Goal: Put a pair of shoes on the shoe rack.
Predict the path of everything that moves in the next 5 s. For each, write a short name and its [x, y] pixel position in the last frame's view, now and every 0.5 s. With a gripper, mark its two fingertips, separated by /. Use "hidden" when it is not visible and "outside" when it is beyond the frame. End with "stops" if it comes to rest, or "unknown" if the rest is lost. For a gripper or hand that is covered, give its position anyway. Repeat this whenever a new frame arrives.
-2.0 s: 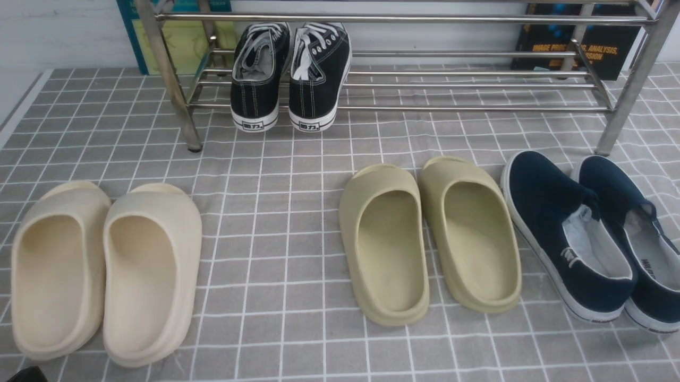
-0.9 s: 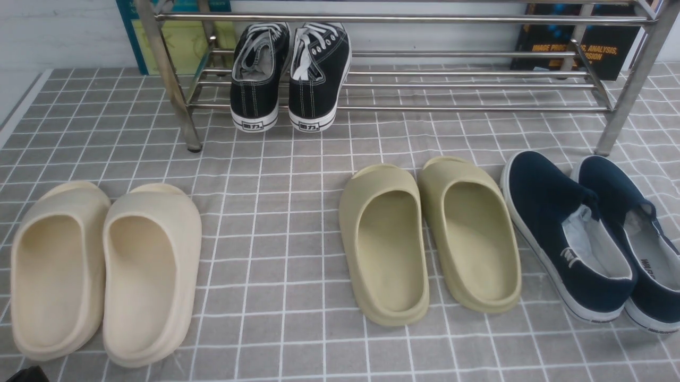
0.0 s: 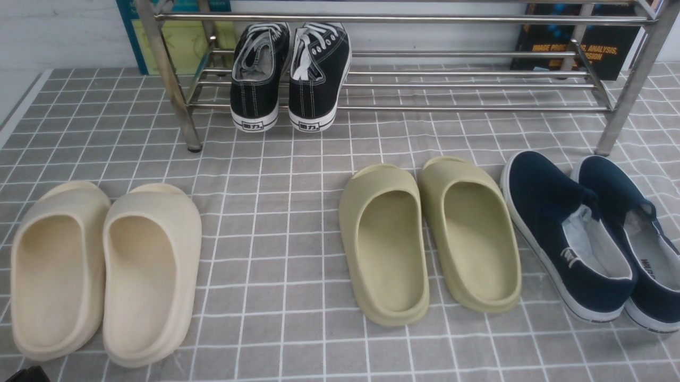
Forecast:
navy slip-on shoe: [567, 235] [567, 235] [567, 235] [567, 235] [567, 235] [567, 235] [589, 214] [560, 136] [507, 97] [479, 80] [478, 82]
robot's right gripper: outside outside outside outside [641, 245]/[647, 242] [563, 292]/[595, 276] [590, 279]/[593, 278] [562, 187]/[565, 185] [500, 133]/[503, 132] [477, 123]/[480, 122] [478, 104]/[501, 95]

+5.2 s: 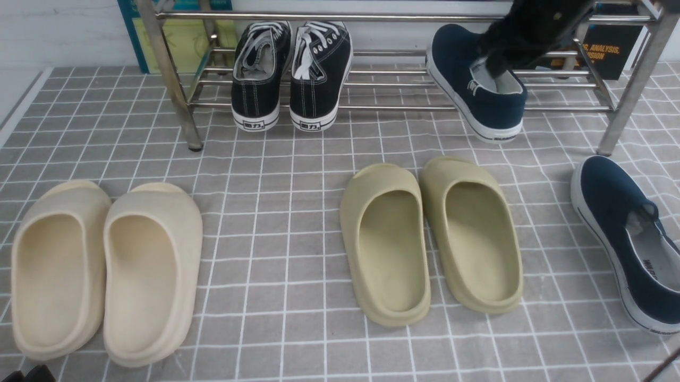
navy slip-on shoe: [633, 243] [633, 243] [633, 243] [642, 212] [651, 181] [607, 128] [571, 89] [547, 73] [545, 81] stops
robot's right gripper: [489, 73]/[515, 64] [581, 166]/[600, 159] [642, 280]/[677, 274] [626, 298]/[644, 294] [643, 229]/[647, 229] [602, 168]/[606, 167] [562, 127]/[565, 126] [546, 116]/[548, 115] [543, 101]/[564, 93] [570, 92]/[579, 89] [510, 130]/[510, 130]

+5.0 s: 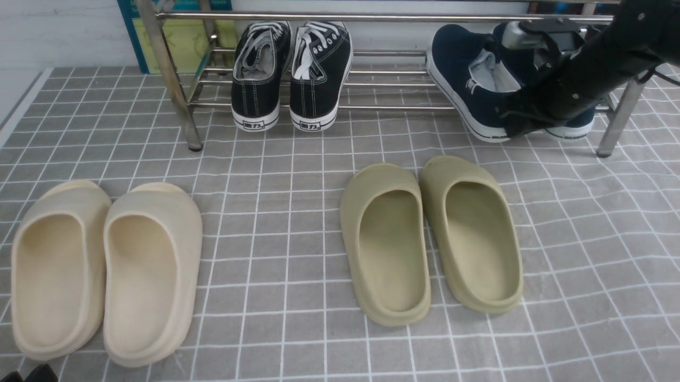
navy slip-on shoe: [476, 82] [465, 71] stops
navy slip-on shoe: [545, 81] [545, 81] [545, 81] [545, 81] [529, 65] stops
robot's right gripper: [510, 130]/[510, 130] [495, 116]/[495, 116] [589, 80]/[589, 80] [577, 124]/[577, 123] [558, 93]/[559, 93] outside outside outside outside outside outside

